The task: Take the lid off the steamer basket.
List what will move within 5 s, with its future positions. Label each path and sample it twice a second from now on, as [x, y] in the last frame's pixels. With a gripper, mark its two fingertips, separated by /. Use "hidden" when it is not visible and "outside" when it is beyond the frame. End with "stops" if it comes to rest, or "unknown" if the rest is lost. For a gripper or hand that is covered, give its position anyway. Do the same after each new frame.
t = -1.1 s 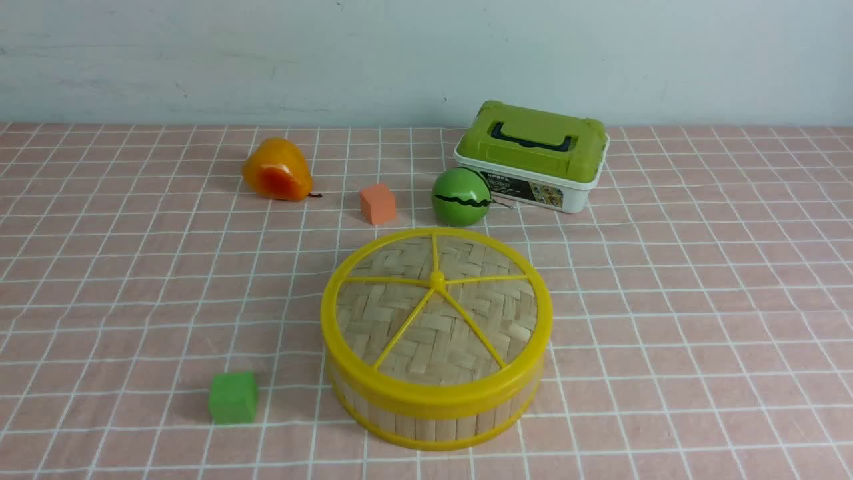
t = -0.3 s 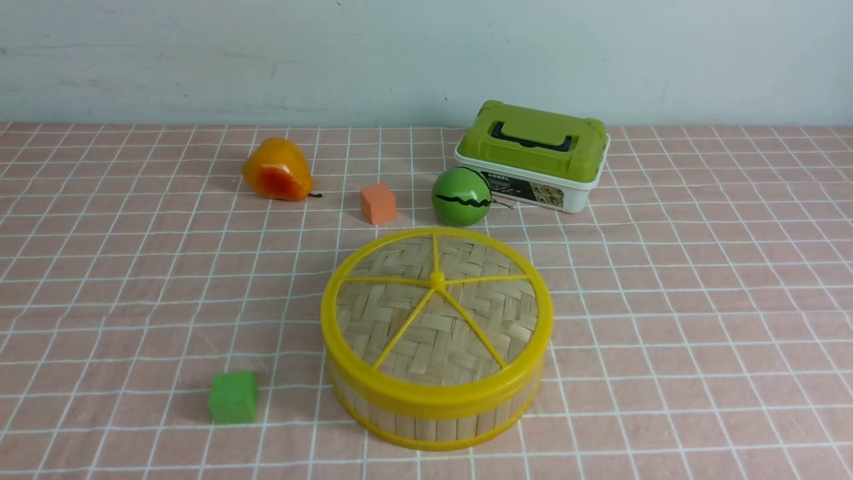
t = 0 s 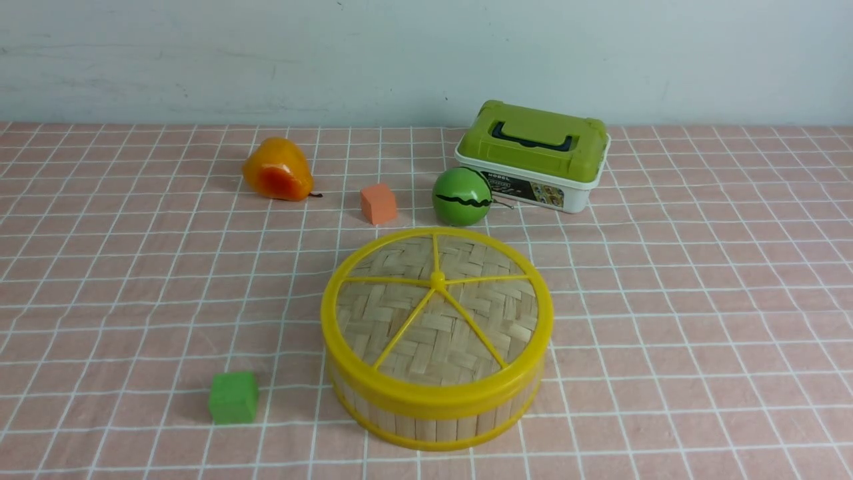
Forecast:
yellow-rimmed woven steamer lid: [437, 317] [437, 317] [437, 317] [437, 317] [437, 317] [437, 317] [437, 317] [437, 317] [440, 318] [531, 277] [708, 238]
robot's right gripper: outside outside outside outside outside [821, 267]/[823, 266] [556, 259]/[565, 254] [396, 253]/[433, 236] [404, 278]/[423, 268] [452, 220]/[461, 215] [742, 219]/[754, 216]

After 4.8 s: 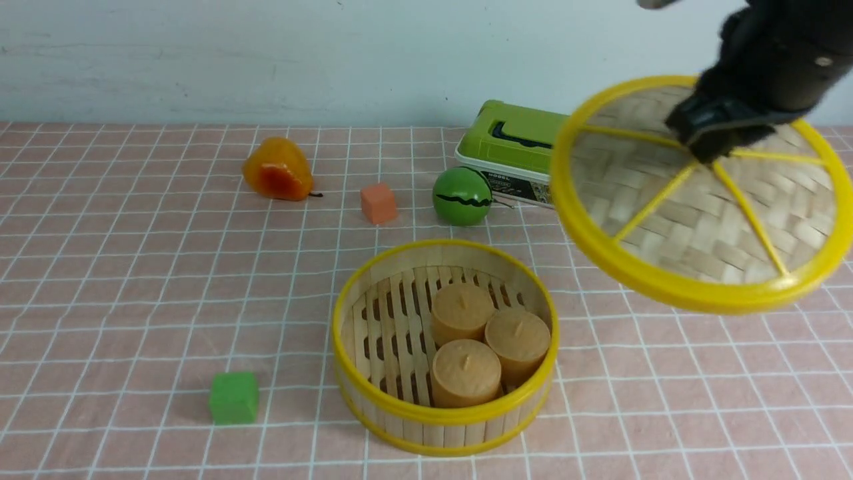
yellow-rimmed woven steamer lid: [702, 192] [718, 331] [694, 349] [684, 356] stops
robot's right gripper: [662, 137]/[674, 133] [702, 278]/[712, 277] [669, 307]/[680, 306] [693, 195]/[735, 194] outside outside outside outside outside stops

